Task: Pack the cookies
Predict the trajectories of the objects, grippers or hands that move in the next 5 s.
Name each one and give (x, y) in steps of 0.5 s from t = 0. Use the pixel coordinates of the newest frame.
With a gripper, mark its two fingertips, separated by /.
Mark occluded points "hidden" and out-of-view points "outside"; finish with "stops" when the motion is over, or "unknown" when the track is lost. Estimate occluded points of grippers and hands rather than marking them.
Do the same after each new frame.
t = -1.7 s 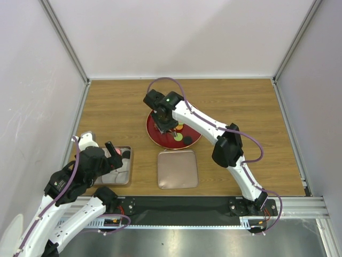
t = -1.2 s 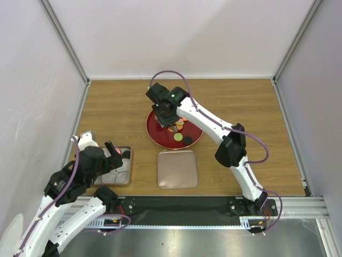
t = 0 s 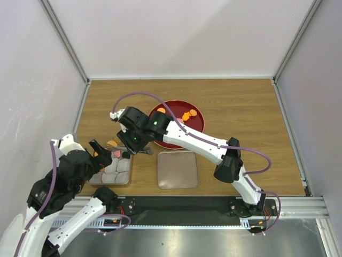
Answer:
metal tongs: (129, 149) (128, 158) (128, 162) (128, 163) (131, 152) (158, 140) (180, 136) (183, 140) (183, 140) (183, 139) (178, 134)
round orange cookie: (112, 144) (110, 155) (111, 160) (111, 162) stops
round green cookie: hidden (178, 137) (178, 137) (178, 137) hidden hidden (178, 137) hidden hidden hidden (171, 129)
robot's left gripper: (90, 161)/(109, 151) (85, 159)/(104, 148) (85, 159)/(104, 148) (86, 160)/(104, 149) (86, 160)/(105, 149) (91, 157)/(110, 146) (95, 154)/(114, 145) stops
robot's right gripper: (131, 152)/(135, 148) (127, 163)/(132, 158) (128, 166)/(132, 161) (127, 167)/(133, 160) (129, 157)/(134, 151) (167, 127)/(174, 124) (182, 139)/(189, 136) (181, 142)/(189, 138) (182, 143)/(190, 140) (183, 143)/(189, 141) (179, 136)/(185, 133)

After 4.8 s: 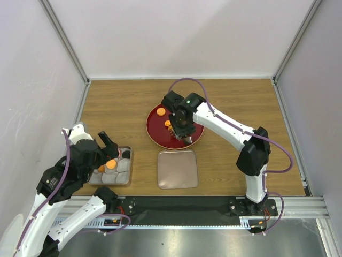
metal tongs: (181, 137) (170, 133) (149, 147) (138, 158) (136, 163) (139, 157) (156, 141) (185, 135) (190, 141) (189, 140) (181, 136)
round green cookie: (175, 132) (160, 127) (135, 143) (123, 156) (123, 163) (124, 167) stops
robot's left gripper: (96, 153)/(116, 144) (95, 153)/(114, 144) (86, 148)/(106, 138) (85, 150)/(105, 140) (85, 152)/(105, 142) (85, 152)/(105, 142) (87, 151)/(107, 141) (92, 151)/(112, 141) (94, 151)/(114, 142) (94, 151)/(114, 142) (93, 149)/(113, 139)
robot's right gripper: (180, 138)/(186, 136) (168, 134)/(173, 131) (143, 150)/(148, 146) (138, 163)/(142, 158) (137, 167)/(142, 160) (136, 164)/(142, 157) (156, 138)/(163, 134) (187, 140)/(195, 137) (189, 145)/(198, 141) (190, 145)/(197, 143) (182, 132)/(189, 130)

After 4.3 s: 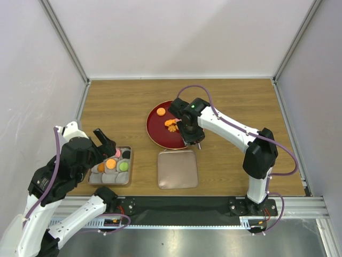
metal tongs: (192, 142) (184, 137) (176, 133) (161, 142) (143, 159) (137, 168) (135, 171) stops
round black cookie: hidden hidden (163, 127) (147, 138) (128, 156) (121, 167) (119, 170) stops
robot's left gripper: (94, 151)/(114, 142) (94, 151)/(114, 142) (91, 149)/(111, 139) (89, 152)/(109, 140) (88, 151)/(107, 139) (89, 153)/(108, 141) (85, 158)/(105, 146) (85, 159)/(104, 148) (83, 161)/(103, 150) (82, 162)/(102, 151) (84, 159)/(103, 146)
robot's right gripper: (190, 145)/(197, 143) (187, 139)/(193, 136) (176, 133)/(182, 130) (157, 148)/(162, 144) (143, 164)/(148, 158) (138, 172)/(142, 166) (135, 174)/(139, 168) (135, 175)/(139, 169) (135, 177)/(139, 170) (133, 177)/(137, 171) (135, 174)/(139, 168)

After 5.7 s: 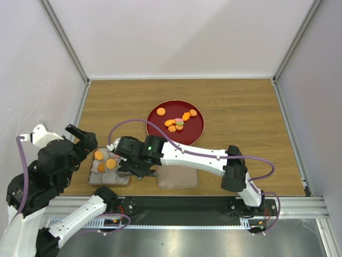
metal tongs: (136, 173) (137, 176) (138, 177) (138, 165) (167, 125) (184, 122) (189, 130) stops
robot's left gripper: (75, 148)/(93, 133) (67, 140)/(83, 123) (64, 137)/(80, 120) (63, 135)/(80, 118) (68, 133)/(86, 117) (71, 133)/(89, 117) (74, 130)/(92, 115) stops
robot's right gripper: (138, 176)/(142, 170) (138, 179)/(142, 172) (138, 180)/(143, 172) (138, 168)/(143, 160) (172, 124)/(179, 120) (180, 123)/(187, 120) (187, 132)/(194, 130) (188, 133)/(196, 130) (188, 130)/(195, 128) (189, 134)/(196, 132) (190, 134)/(196, 133)

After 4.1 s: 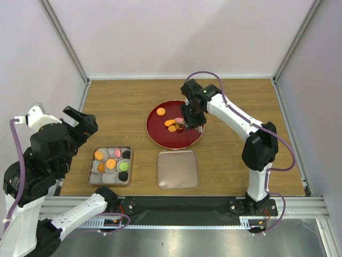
metal tongs: (189, 127) (190, 128) (191, 128) (189, 127) (174, 124) (144, 143) (130, 165) (130, 171) (129, 174) stops
orange swirl cookie: (177, 126) (178, 126) (179, 126) (177, 124) (159, 119) (125, 137) (110, 164) (110, 172) (111, 175) (110, 177) (111, 179)
robot's left gripper: (74, 130)/(93, 115) (75, 130)/(94, 115) (76, 129)/(95, 114) (77, 129)/(96, 114) (71, 127)/(90, 112) (70, 119)/(89, 103) (72, 116)/(91, 101) (77, 116)/(97, 100) (77, 117)/(97, 101) (75, 119)/(95, 103) (75, 120)/(95, 104)
robot's right gripper: (187, 130)/(195, 128) (189, 134)/(197, 133) (191, 134)/(196, 133) (192, 130)/(197, 129) (170, 124)/(175, 122) (140, 150)/(144, 146) (131, 168)/(135, 163) (133, 175)/(136, 169) (132, 177)/(135, 173) (130, 178)/(133, 172) (129, 179)/(133, 171)

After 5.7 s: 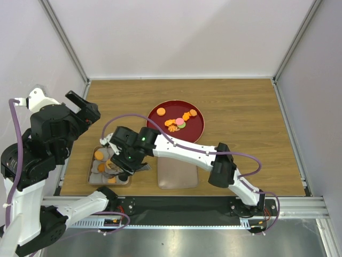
metal tongs: (128, 169) (142, 146) (208, 112) (221, 117) (225, 122) stops
robot's left gripper: (75, 120)/(95, 104) (78, 118)/(100, 106) (108, 125)/(130, 120) (122, 132)/(141, 130) (124, 135)/(143, 133) (126, 136)/(145, 134) (131, 146)/(149, 142) (135, 155)/(152, 151) (136, 157)/(153, 153) (140, 160)/(156, 157) (146, 160)/(162, 157)
robot's right gripper: (128, 174)/(133, 167) (137, 148)/(143, 142) (205, 112)/(213, 113) (221, 118)/(228, 120) (219, 123)/(233, 127) (221, 115)/(236, 119) (196, 146)/(206, 146) (197, 162)/(205, 162) (194, 168)/(199, 167) (196, 166)/(196, 166) (200, 158)/(200, 158)

